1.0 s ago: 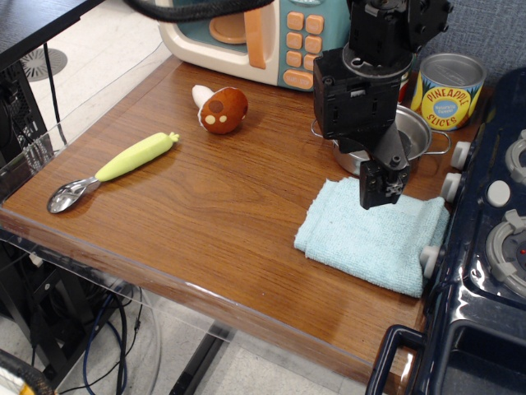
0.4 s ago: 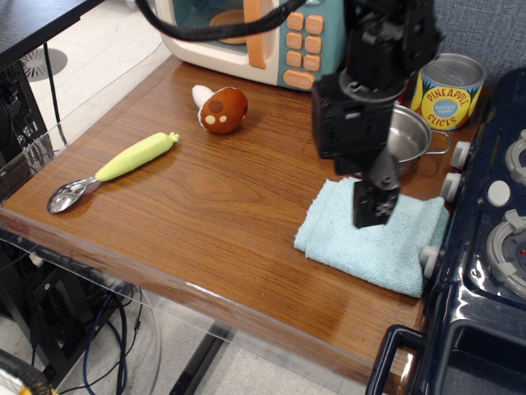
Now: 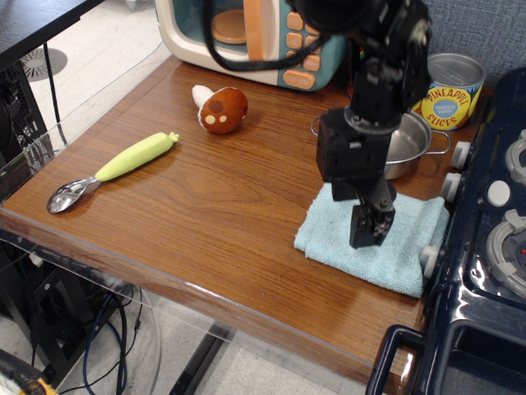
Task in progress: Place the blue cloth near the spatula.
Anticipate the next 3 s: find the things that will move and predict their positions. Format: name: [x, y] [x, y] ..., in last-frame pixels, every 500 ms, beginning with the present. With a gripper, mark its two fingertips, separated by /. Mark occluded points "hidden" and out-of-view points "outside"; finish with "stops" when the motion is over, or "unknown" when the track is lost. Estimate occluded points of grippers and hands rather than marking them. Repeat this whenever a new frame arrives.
light blue cloth: [372, 235] [372, 235] [347, 231] [286, 204] [227, 171] [207, 166] [201, 174]
black robot gripper: [341, 199]/[360, 246] [342, 205]/[360, 251] [316, 201]/[331, 244] [254, 181]/[274, 220] [193, 159]/[219, 190] [171, 156]/[199, 185] [162, 161]/[189, 188]

